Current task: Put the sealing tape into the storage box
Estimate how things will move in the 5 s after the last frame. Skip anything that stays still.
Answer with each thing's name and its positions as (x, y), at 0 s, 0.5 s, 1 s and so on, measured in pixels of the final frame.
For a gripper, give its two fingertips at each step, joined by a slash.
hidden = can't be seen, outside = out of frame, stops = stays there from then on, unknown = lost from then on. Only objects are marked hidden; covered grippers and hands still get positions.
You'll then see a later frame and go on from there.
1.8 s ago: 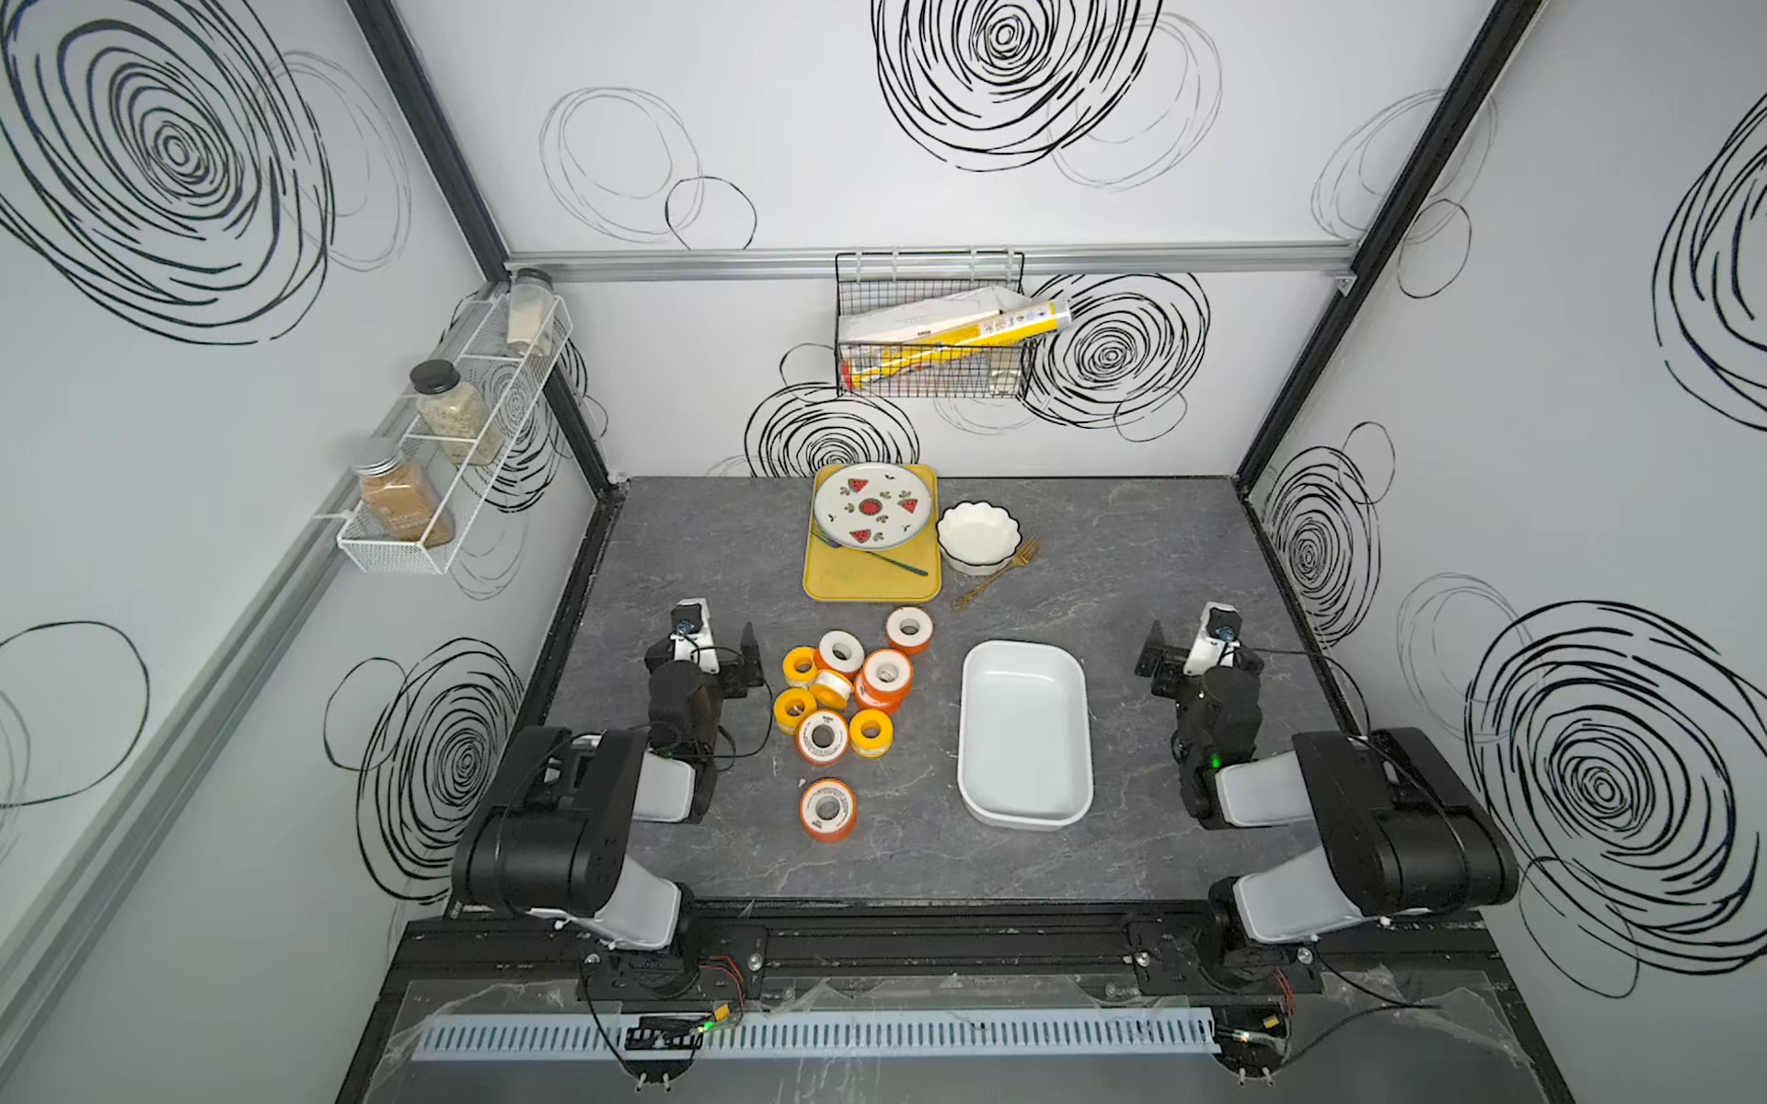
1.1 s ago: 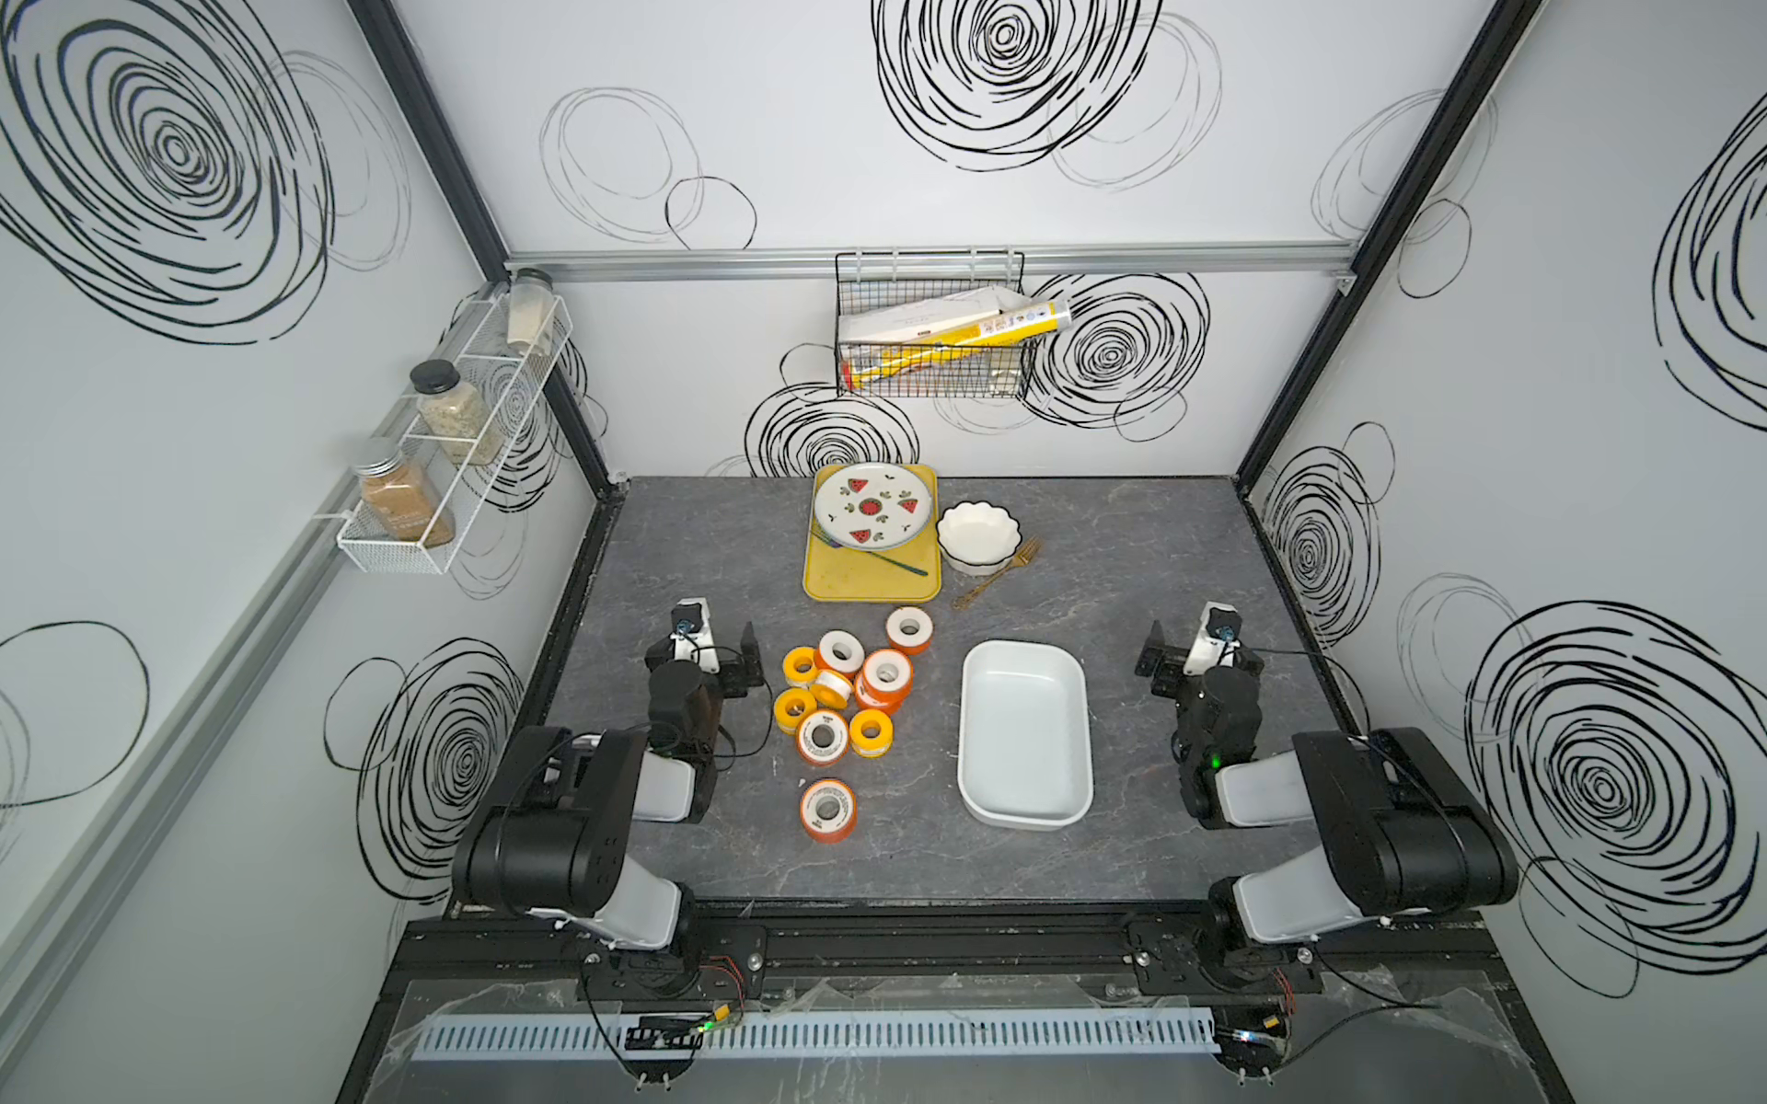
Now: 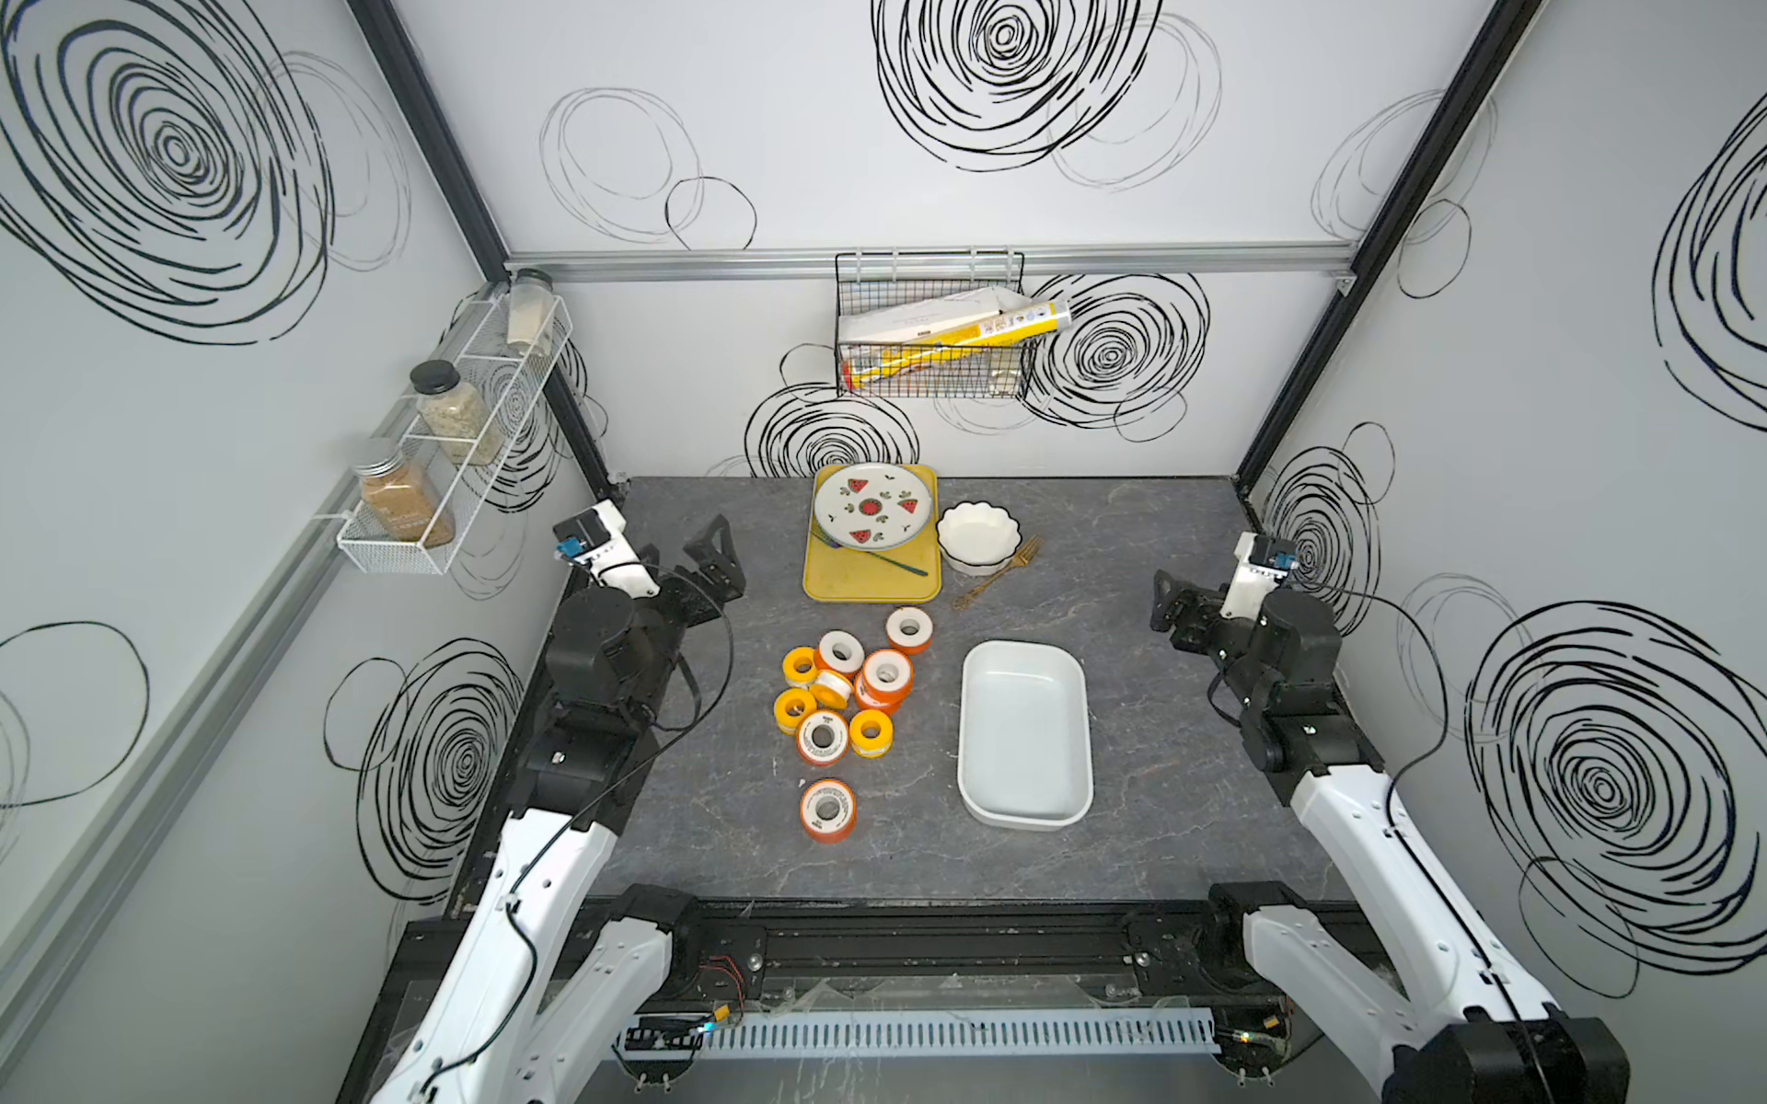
white storage box: (1024, 734) (1024, 734) (1024, 734) (1026, 723) (1023, 711) (1012, 703) stops
robot's left gripper: (660, 549)/(727, 521) (675, 644)/(739, 624) (677, 644)/(739, 625) (678, 644)/(737, 626) (681, 645)/(740, 627) (683, 645)/(742, 628) (684, 646)/(743, 628) (688, 647)/(746, 629) (778, 657)/(839, 651) (841, 654)/(909, 660) (849, 656)/(915, 664)
robot's right gripper: (1158, 573)/(1220, 586) (1077, 675)/(1121, 679) (1070, 710)/(1097, 711) (1077, 711)/(1081, 711) (1060, 681)/(1064, 681) (1045, 674)/(1062, 676) (1058, 643)/(1089, 647) (1110, 663)/(1158, 672) (1135, 663)/(1189, 677) stops

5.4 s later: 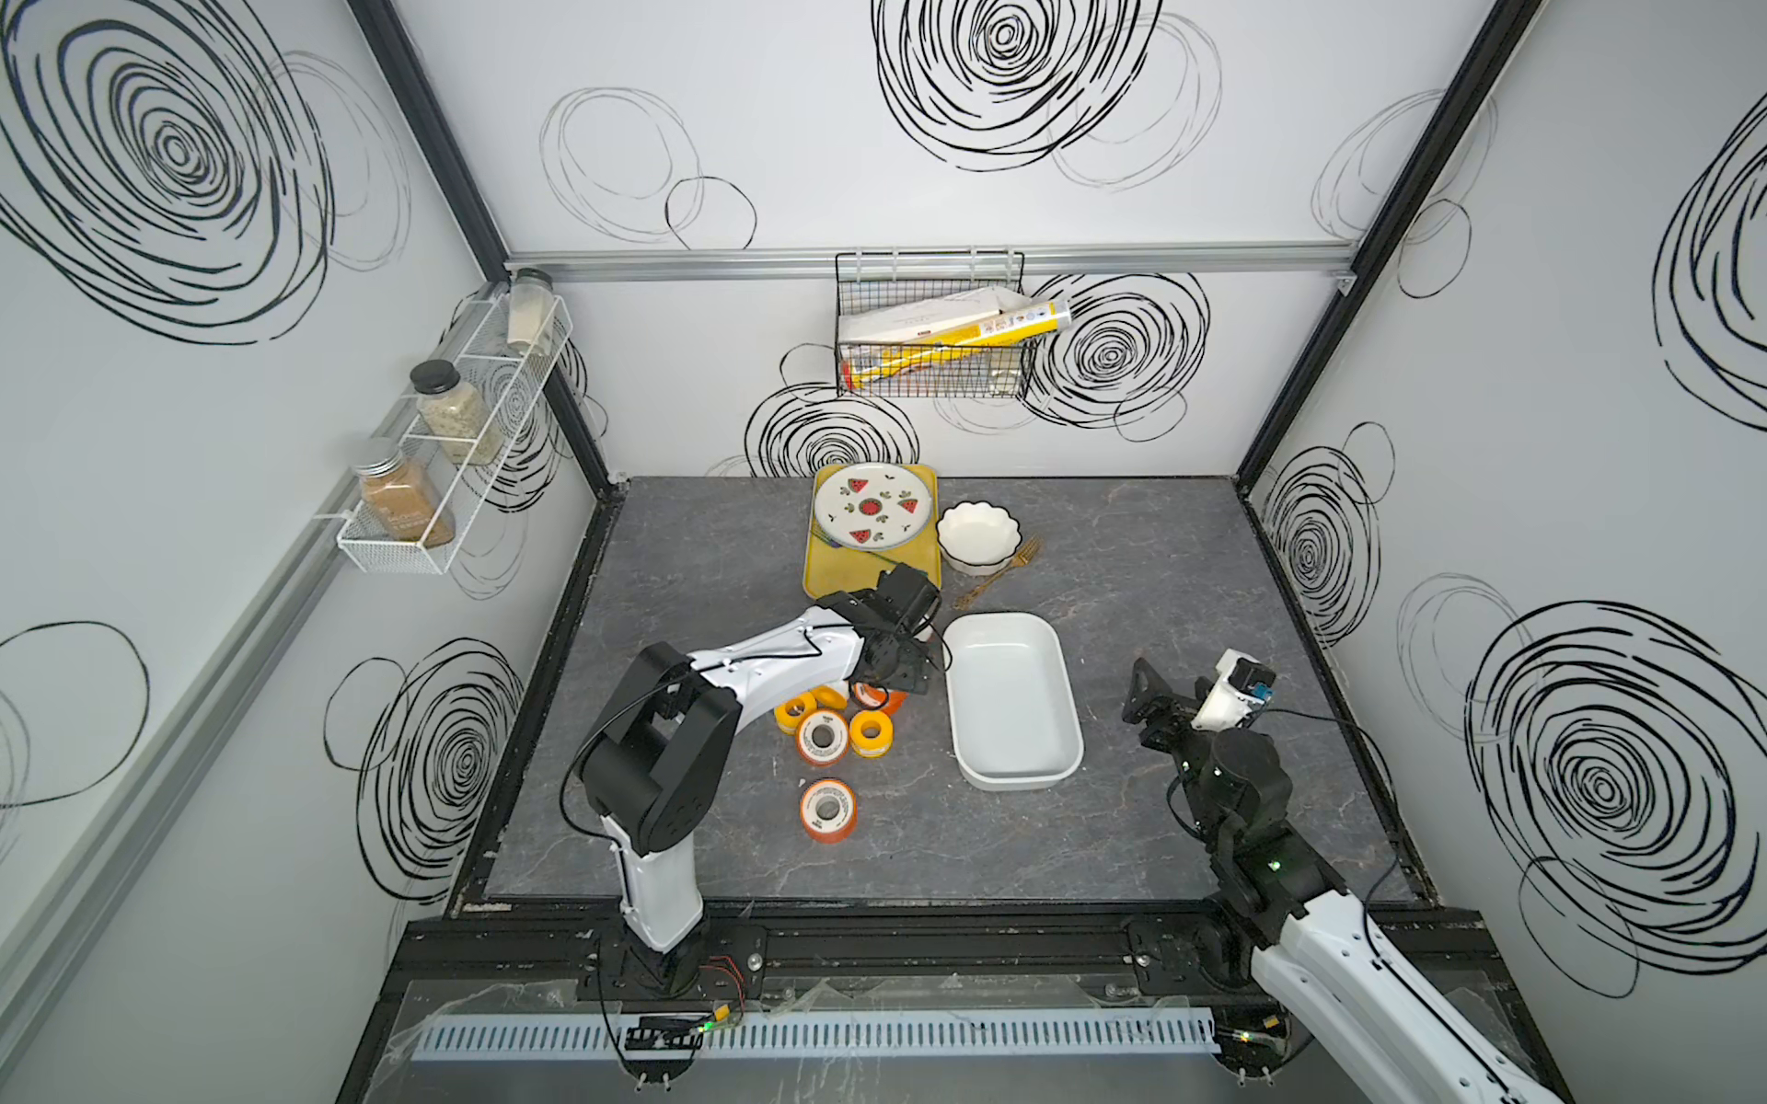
orange and white tape roll: (886, 673) (886, 673) (886, 673) (888, 667) (947, 660) (1000, 664) (1017, 670) stops
robot's left gripper: (854, 665)/(917, 674) (858, 668)/(916, 678) (863, 670)/(914, 678) (860, 665)/(909, 673) (920, 621)/(973, 632) (983, 656)/(1033, 671) (998, 657)/(1046, 670) (1002, 646)/(1050, 657) (997, 642)/(1056, 656) (987, 595)/(1053, 607) (881, 599)/(953, 609)

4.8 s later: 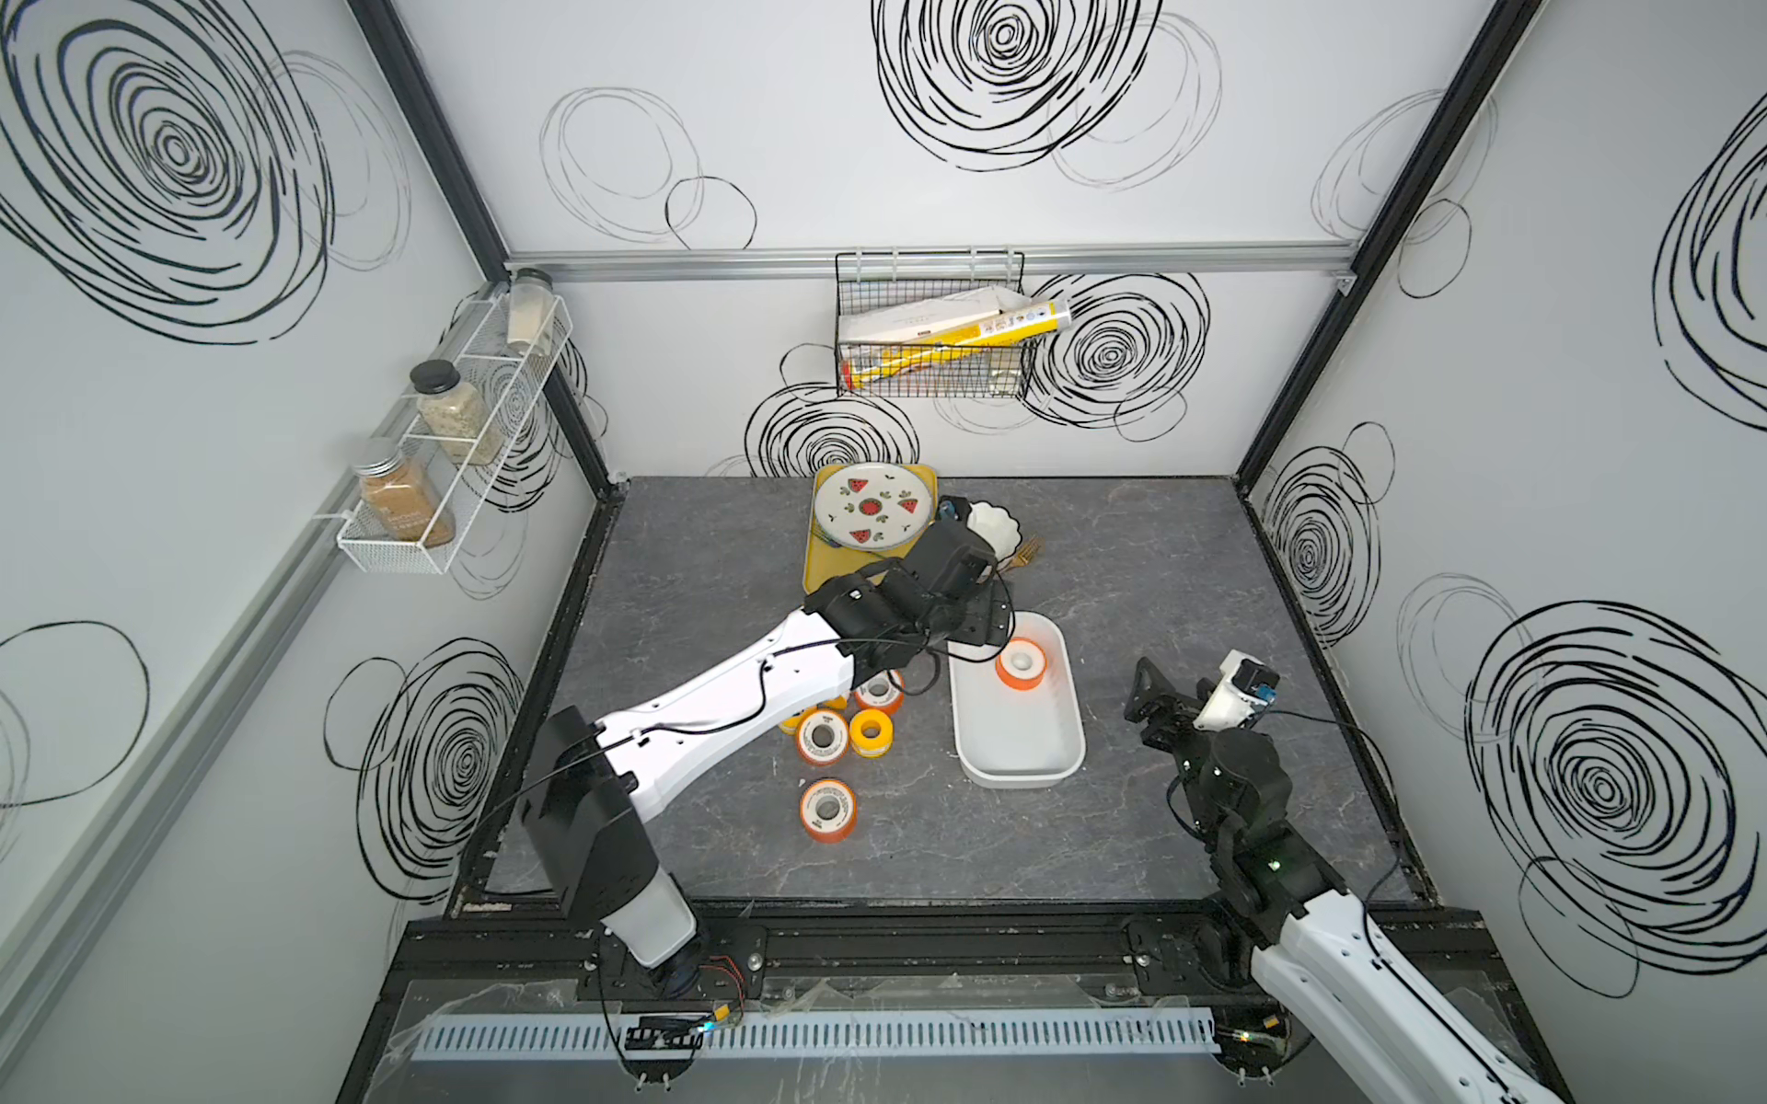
robot's left gripper: (934, 589)/(1005, 601) (803, 625)/(877, 631) (749, 671)/(825, 676) stops
robot's right gripper: (1140, 661)/(1198, 681) (1141, 661)/(1200, 682) (1140, 662)/(1198, 682) (1075, 633)/(1127, 635) (929, 578)/(977, 565) (879, 591)/(927, 573) (881, 615)/(930, 594) (881, 631)/(930, 607) (884, 636)/(928, 613) (886, 634)/(922, 615) (880, 607)/(919, 588)

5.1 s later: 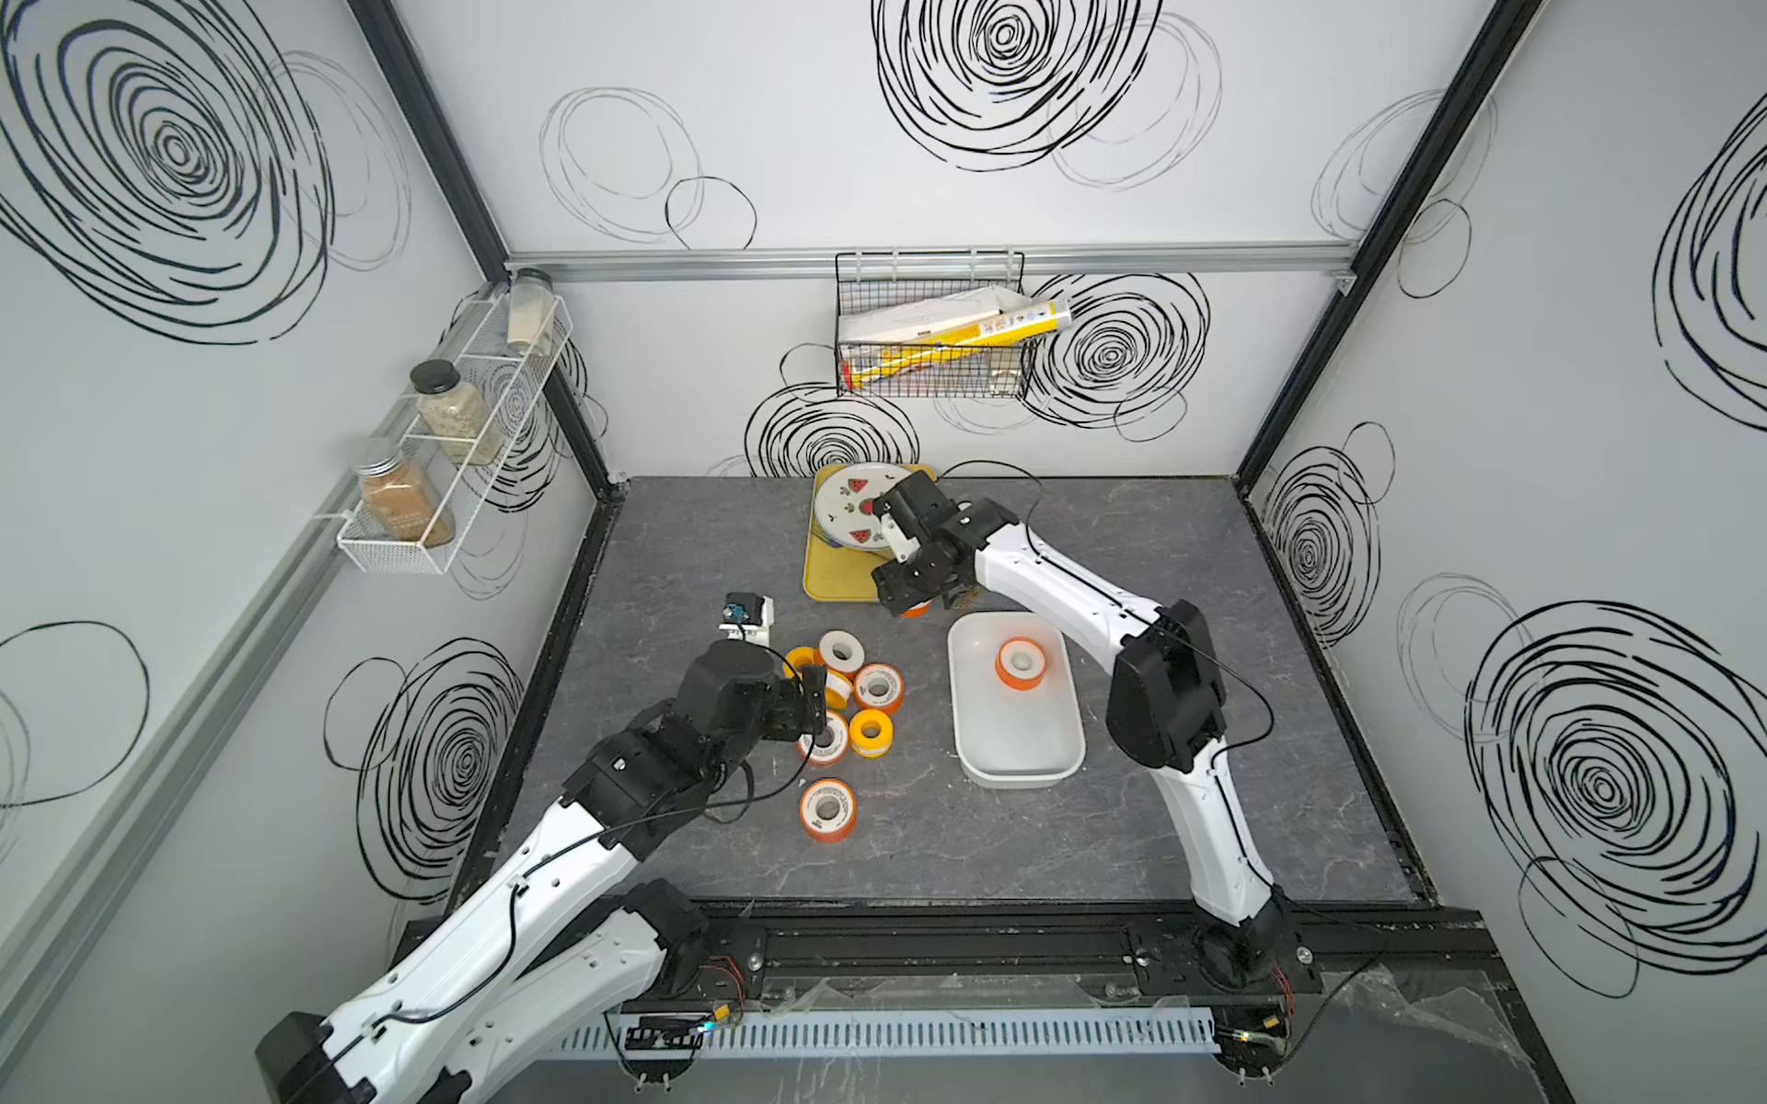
orange and white tape roll: (914, 593) (978, 628) (995, 667) (999, 699) (996, 701) (992, 703) (991, 704) (990, 702) stops
robot's right gripper: (884, 595)/(923, 576) (947, 613)/(992, 593) (985, 689)/(1029, 670) (977, 704)/(1019, 686) (968, 702)/(1013, 682) (969, 690)/(1011, 672) (1014, 719)/(1024, 715) (1013, 736)/(1022, 732) (999, 723)/(1008, 720) (992, 713)/(1008, 707) (1049, 671)/(1079, 666)

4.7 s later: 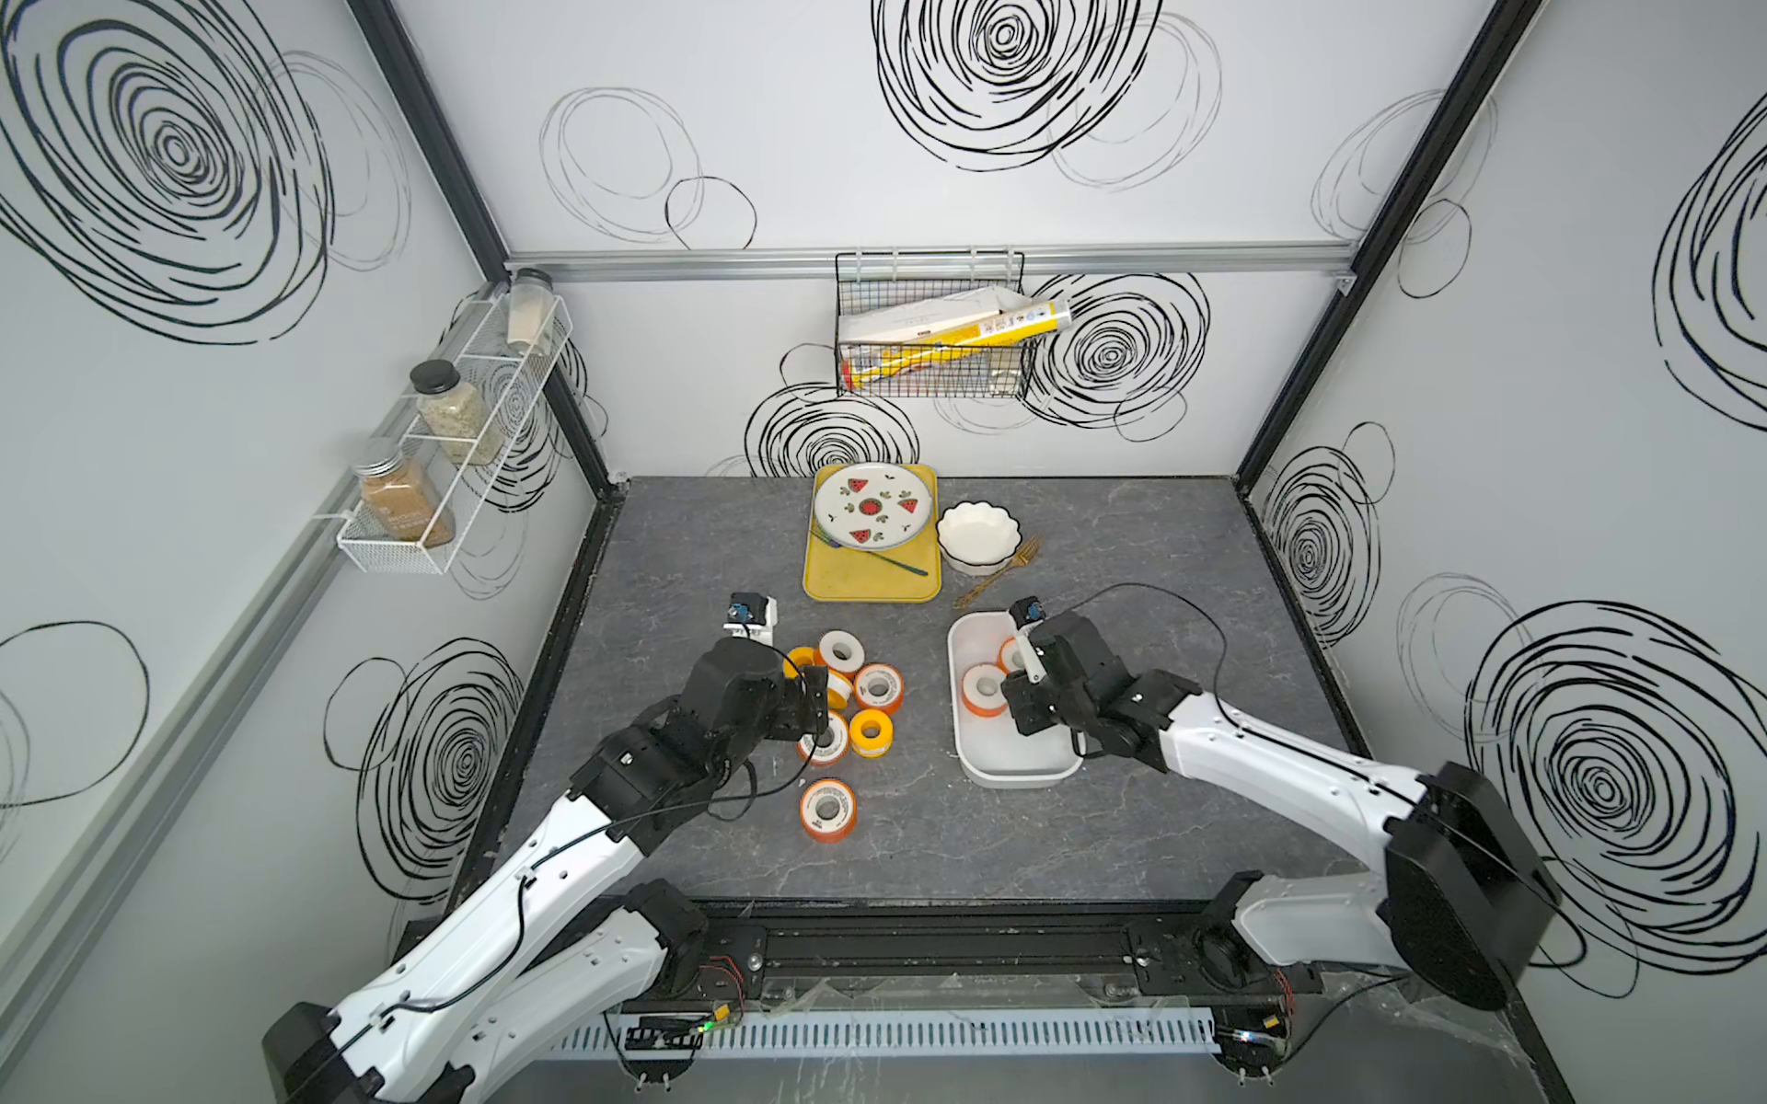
orange and white tape roll: (839, 654) (839, 654) (839, 654) hidden (839, 654) (839, 654) (844, 655) (851, 656) (853, 651) hidden (1005, 718)
robot's left gripper: (750, 668)/(825, 672) (751, 669)/(826, 673) (755, 677)/(831, 679) (806, 646)/(876, 648) (818, 625)/(880, 633) (814, 630)/(874, 640) (810, 642)/(870, 654) (817, 647)/(863, 656) (822, 636)/(868, 642) (890, 620)/(942, 628) (976, 679)/(1029, 698)
robot's right gripper: (1003, 688)/(1023, 681) (1078, 681)/(1114, 680) (1095, 682)/(1154, 687) (1107, 680)/(1166, 688) stops

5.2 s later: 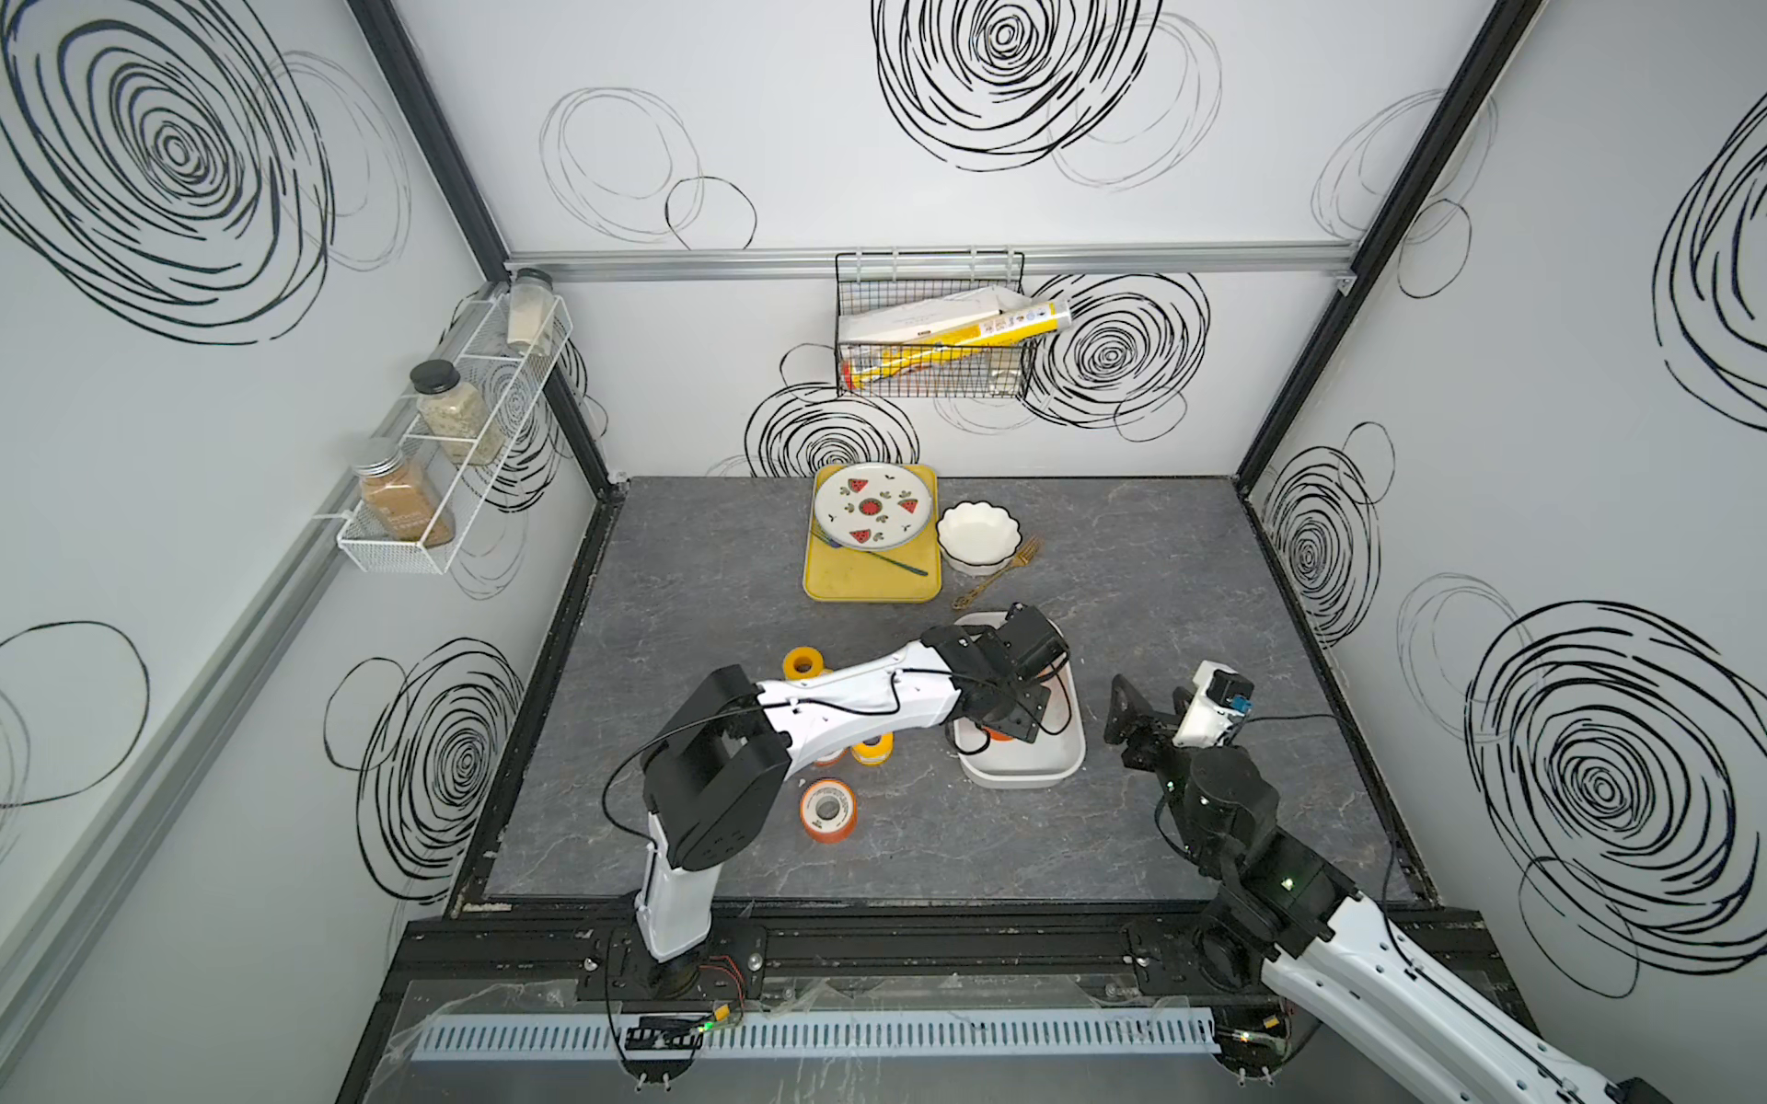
robot's left gripper: (982, 697)/(1033, 716) (1000, 712)/(1049, 731) (1002, 708)/(1063, 731) (960, 655)/(1019, 671) (808, 664)/(865, 670) (750, 674)/(807, 676) stops
robot's right gripper: (1115, 679)/(1173, 691) (1117, 678)/(1175, 691) (1118, 679)/(1175, 691) (1119, 680)/(1174, 692) (1095, 686)/(1148, 691) (1056, 645)/(1106, 641) (923, 644)/(976, 619) (866, 697)/(917, 659) (859, 705)/(906, 668) (853, 709)/(895, 674) (856, 708)/(891, 680)

